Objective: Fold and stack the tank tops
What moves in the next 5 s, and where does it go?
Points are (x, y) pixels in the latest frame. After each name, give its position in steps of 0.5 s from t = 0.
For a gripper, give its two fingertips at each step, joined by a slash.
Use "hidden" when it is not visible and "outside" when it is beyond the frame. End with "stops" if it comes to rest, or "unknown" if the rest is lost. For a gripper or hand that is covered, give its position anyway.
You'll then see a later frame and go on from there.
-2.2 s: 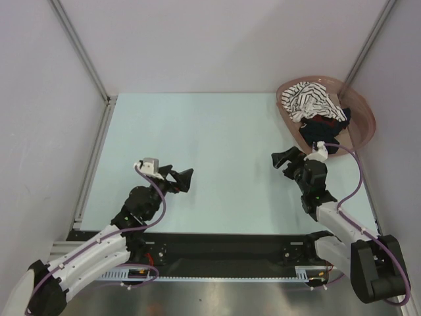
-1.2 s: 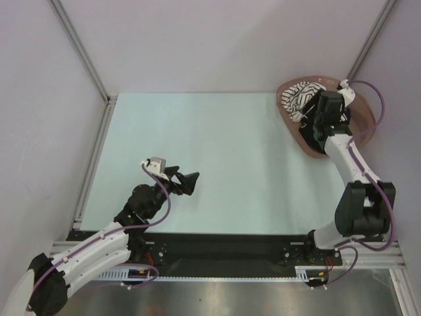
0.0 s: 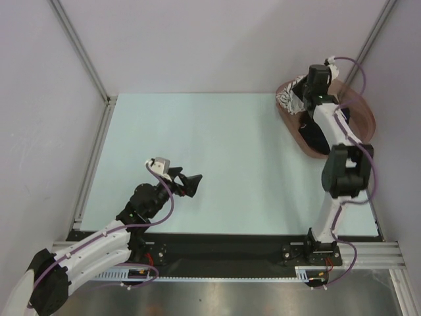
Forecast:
black-and-white striped tank top: (298, 95) (276, 90) (259, 137) (215, 151) (206, 165) (207, 165) (208, 165) (210, 165) (212, 165) (213, 165) (217, 164)
robot's left gripper: (182, 167)/(201, 174) (180, 167)/(199, 173) (169, 164)/(189, 167) (162, 168)/(183, 167) (153, 171)/(174, 165) (155, 171)/(177, 165) (156, 170)/(177, 165) (156, 170)/(178, 164) (156, 169)/(178, 163) (156, 169)/(178, 163) (175, 170)/(198, 171)
robot's right gripper: (296, 86)/(296, 86) (304, 46)/(304, 46) (257, 102)/(257, 102) (208, 150)/(225, 143) (238, 152)/(246, 151) (244, 149)/(250, 150) (244, 146)/(250, 148) (255, 147)/(262, 150) (253, 152)/(258, 154) (254, 153)/(254, 153) (266, 151)/(266, 151)

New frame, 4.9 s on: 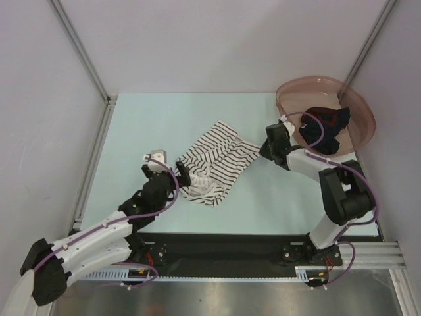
robot's left gripper: (166, 169)/(188, 167) (211, 177)/(233, 187) (208, 193)/(224, 202) (190, 181)/(190, 181) (143, 193)/(161, 181) (162, 179)/(184, 173) (177, 157)/(200, 157) (206, 159)/(226, 167) (208, 172)/(208, 172) (151, 158)/(151, 158) (128, 166)/(128, 165)
robot's right gripper: (263, 151)/(263, 151) (268, 166)/(268, 166) (269, 162)/(269, 162) (270, 161)/(270, 161) (273, 161)/(273, 161) (273, 160)/(273, 160) (272, 161)/(272, 161) (272, 162)/(272, 162) (272, 162)/(272, 162) (274, 161)/(274, 161) (278, 161)/(278, 161)

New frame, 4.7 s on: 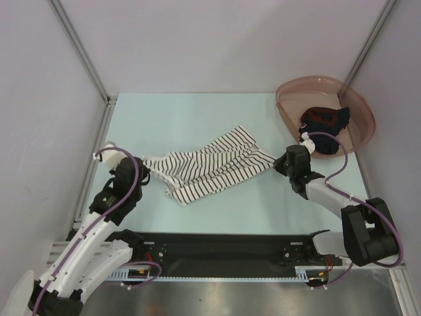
robot's left gripper: (138, 162)/(138, 162) (124, 168)/(126, 166) (130, 172)/(147, 157) (148, 183)/(166, 173) (169, 203)/(187, 196) (170, 197)/(182, 192) (172, 187)/(172, 187) (172, 171)/(172, 171) (161, 166)/(180, 162) (174, 178)/(191, 176) (183, 184)/(194, 184)

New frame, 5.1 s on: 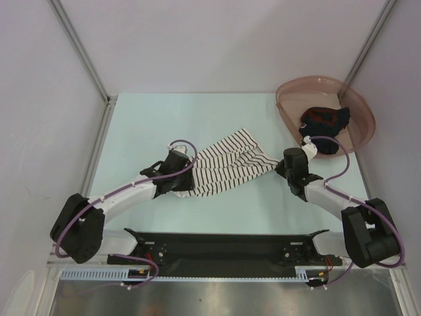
black-and-white striped tank top: (213, 168) (213, 168) (213, 168) (213, 168) (213, 166) (217, 163) (222, 159) (223, 175) (217, 139) (215, 136) (222, 187)
robot's left gripper: (183, 185)/(194, 185) (182, 186)/(192, 186) (184, 188)/(194, 188) (187, 191)/(191, 191) (187, 183)/(187, 183) (170, 162)/(170, 162) (149, 147)/(149, 147) (131, 139)/(131, 139) (155, 115)/(155, 115) (134, 123)/(134, 123) (163, 135)/(163, 135)
robot's right gripper: (280, 164)/(280, 164) (280, 164)/(280, 164) (280, 164)/(280, 164) (280, 164)/(280, 164) (280, 165)/(280, 165) (285, 141)/(285, 141) (306, 124)/(306, 124) (328, 117)/(328, 117) (294, 97)/(294, 97) (321, 109)/(321, 109) (285, 122)/(285, 122)

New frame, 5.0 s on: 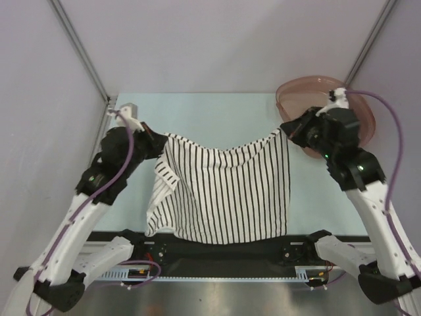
black-and-white striped tank top: (222, 191) (220, 183) (220, 159) stops
robot's left gripper: (166, 137)/(166, 137) (173, 144)/(173, 144) (177, 123)/(177, 123) (166, 118)/(183, 110) (171, 137)/(188, 135) (175, 145)/(185, 145) (178, 149)/(183, 149) (174, 147)/(174, 147) (159, 144)/(174, 141) (173, 150)/(183, 150) (176, 152)/(180, 152)
robot's right gripper: (282, 125)/(282, 125) (271, 128)/(271, 128) (262, 105)/(262, 105) (261, 96)/(270, 104) (266, 132)/(271, 135) (263, 167)/(267, 168) (266, 166)/(269, 167) (265, 168)/(267, 169) stops

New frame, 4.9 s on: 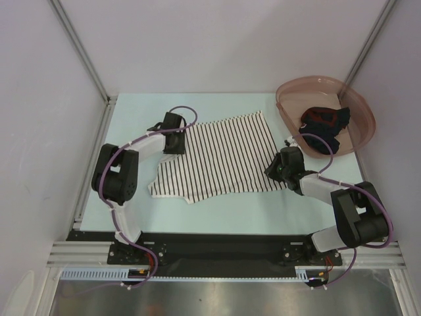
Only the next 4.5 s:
robot's left gripper: (174, 153)/(182, 153) (175, 153)/(175, 153) (160, 140)/(160, 140) (150, 146)/(150, 146) (137, 151)/(150, 140) (138, 144)/(146, 137) (160, 142)/(160, 142) (147, 140)/(147, 140) (144, 144)/(145, 143) (167, 152)/(173, 149)
robot's right gripper: (266, 171)/(267, 172) (266, 171)/(267, 171) (267, 172)/(267, 173) (266, 173)/(267, 173) (266, 173)/(267, 173) (266, 173)/(267, 173) (266, 173)/(267, 173) (266, 172)/(266, 172) (266, 172)/(268, 172) (276, 167)/(281, 170)

